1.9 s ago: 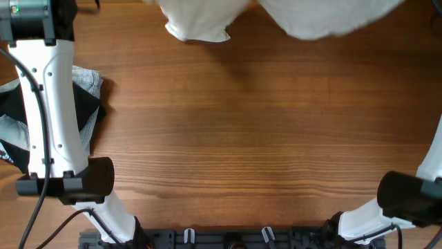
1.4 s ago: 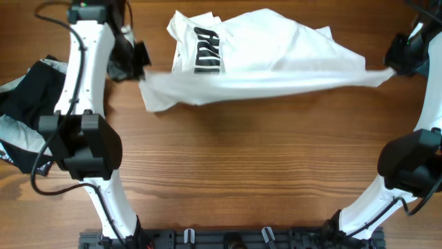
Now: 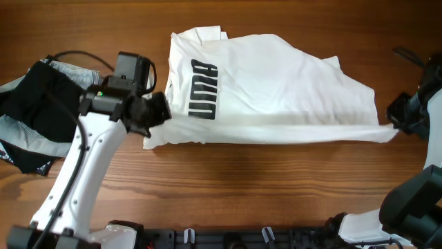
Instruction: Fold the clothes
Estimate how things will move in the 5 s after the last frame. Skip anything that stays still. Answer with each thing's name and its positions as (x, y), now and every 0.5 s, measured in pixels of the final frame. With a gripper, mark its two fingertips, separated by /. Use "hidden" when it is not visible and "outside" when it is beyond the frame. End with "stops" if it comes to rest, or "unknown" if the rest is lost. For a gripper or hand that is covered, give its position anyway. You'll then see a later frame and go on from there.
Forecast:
white t-shirt with black lettering: (259, 95) (259, 96) (259, 97) (259, 98) (258, 106) (257, 114) stops
robot's left gripper: (161, 114)/(161, 114) (165, 102)/(165, 101) (151, 111)/(167, 106) (152, 132)/(166, 128) (156, 151)/(156, 151) (136, 155)/(163, 146) (153, 56)/(183, 53) (187, 40)/(214, 48) (195, 47)/(216, 55) (205, 43)/(207, 43) (193, 32)/(207, 32)
robot's right gripper: (400, 124)/(401, 125) (382, 104)/(384, 105) (374, 107)/(384, 114) (363, 131)/(373, 138) (375, 154)/(377, 155) (378, 153)/(382, 156) (373, 109)/(385, 118) (370, 110)/(382, 119) stops

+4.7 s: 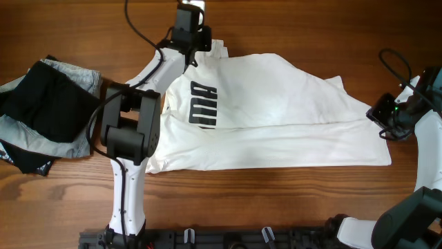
white t-shirt with black lettering: (257, 118) (257, 118) (257, 118) (257, 118) (259, 117) (260, 119) (260, 120) (260, 120) (260, 120) (264, 112) (264, 115)
robot's left gripper: (201, 32)/(204, 32) (199, 31)/(218, 34) (209, 40)/(227, 47) (216, 44)/(216, 44) (186, 12)/(186, 12) (192, 64)/(193, 64) (192, 64)/(193, 64) (192, 64)/(193, 64) (192, 64)/(193, 64) (186, 36)/(186, 36) (180, 49)/(180, 49)
robot's right gripper: (369, 112)/(381, 121) (369, 112)/(381, 121) (368, 113)/(380, 122) (369, 111)/(381, 120) (338, 97)/(352, 104) (335, 71)/(351, 78) (321, 65)/(337, 71) (325, 70)/(338, 75) (333, 76)/(334, 76) (376, 53)/(376, 54) (395, 70)/(396, 70)

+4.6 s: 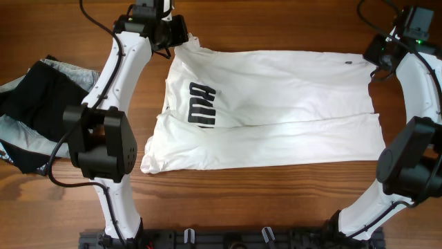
white t-shirt with black lettering: (265, 110) (264, 116) (262, 127) (262, 133) stops
robot's left gripper: (183, 35)/(183, 35) (178, 55)/(178, 54) (170, 90)/(170, 90) (171, 112)/(172, 112) (176, 130)/(176, 130) (177, 128)/(178, 128) (177, 128)/(178, 127) (177, 128)/(178, 127) (177, 128)/(177, 128) (181, 136)/(182, 136) (184, 139)/(185, 139)
robot's right gripper: (379, 53)/(380, 53) (402, 79)/(402, 79) (403, 93)/(403, 94) (401, 104)/(402, 105) (393, 104)/(398, 107) (361, 121)/(367, 125) (357, 121)/(365, 125) (358, 128)/(358, 128) (386, 107)/(386, 107) (394, 115)/(395, 116) (393, 115)/(397, 117)

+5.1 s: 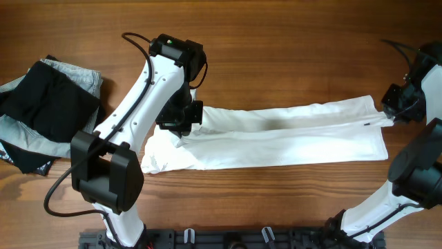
robot's left gripper: (184, 139)/(185, 139) (185, 136)/(186, 136) (192, 130)/(192, 130) (186, 112)/(201, 112) (152, 119)/(181, 115) (158, 140)/(173, 138) (169, 134)/(169, 134) (166, 129)/(166, 129) (163, 129)/(169, 128) (161, 132)/(170, 131) (155, 129)/(164, 127)
robot's right gripper: (391, 116)/(397, 119) (386, 114)/(392, 118) (369, 128)/(374, 131) stops

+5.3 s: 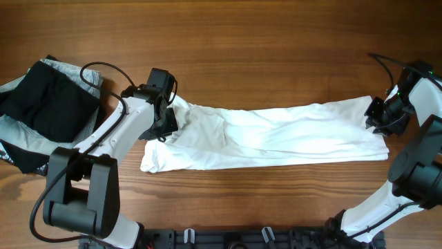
robot's left gripper: (157, 134)/(163, 133) (160, 130)/(166, 129) (165, 130)/(166, 130) (167, 133)/(169, 133) (168, 130)/(171, 129) (165, 126)/(173, 123) (163, 130)/(172, 128) (175, 133)/(176, 132) (171, 129)/(177, 128) (168, 113)/(173, 112) (165, 117)/(171, 115)

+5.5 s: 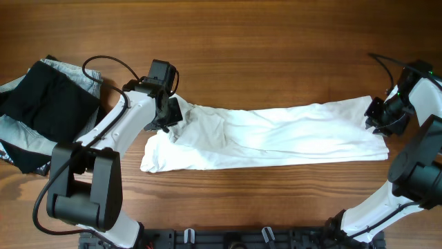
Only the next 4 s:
white t-shirt with black lettering: (263, 136) (263, 136) (263, 136) (263, 136) (263, 136) (263, 136) (264, 136) (266, 137) (248, 138)
robot's left gripper: (164, 123)/(170, 121) (167, 125)/(167, 125) (161, 121)/(161, 121) (153, 152)/(154, 152) (145, 145)/(154, 143) (154, 133)/(167, 129) stops
robot's right gripper: (368, 126)/(375, 130) (368, 126)/(375, 130) (368, 126)/(375, 130) (368, 127)/(375, 131) (368, 124)/(378, 130) (368, 123)/(388, 132) (368, 129)/(378, 132) (379, 129)/(380, 130) (324, 122)/(325, 123)

